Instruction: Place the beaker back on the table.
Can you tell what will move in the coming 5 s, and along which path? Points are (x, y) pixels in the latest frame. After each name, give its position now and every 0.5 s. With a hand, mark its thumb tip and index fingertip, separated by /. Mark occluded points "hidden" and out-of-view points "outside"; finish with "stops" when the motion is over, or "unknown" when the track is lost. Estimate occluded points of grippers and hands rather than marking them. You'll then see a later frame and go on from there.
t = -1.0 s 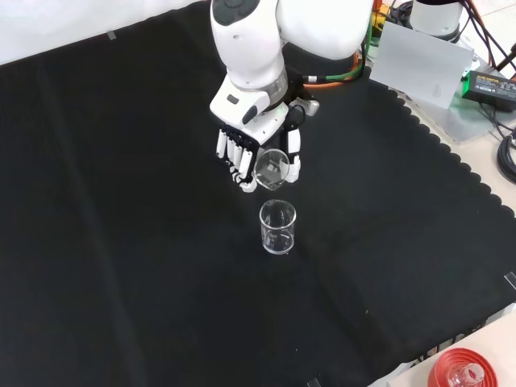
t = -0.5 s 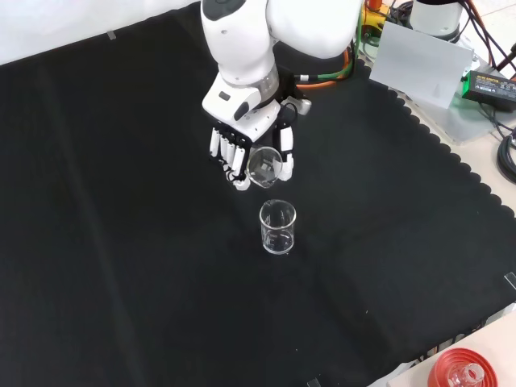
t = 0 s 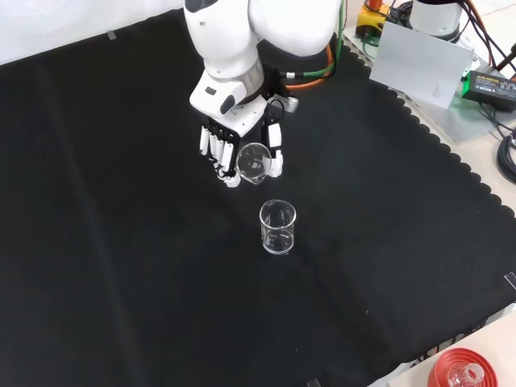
clear glass beaker: (254, 163) (246, 165) (237, 170) (234, 174) (231, 180) (230, 182) stops
white five-fingered robot hand: (274, 173)/(236, 183) (267, 176)/(229, 186) (260, 181)/(223, 191) (258, 183)/(221, 194) (256, 188)/(219, 199) (254, 189)/(217, 200) (254, 192)/(218, 202) (256, 192)/(219, 203) (256, 191)/(218, 202) (252, 188)/(210, 198) (253, 182)/(205, 191)

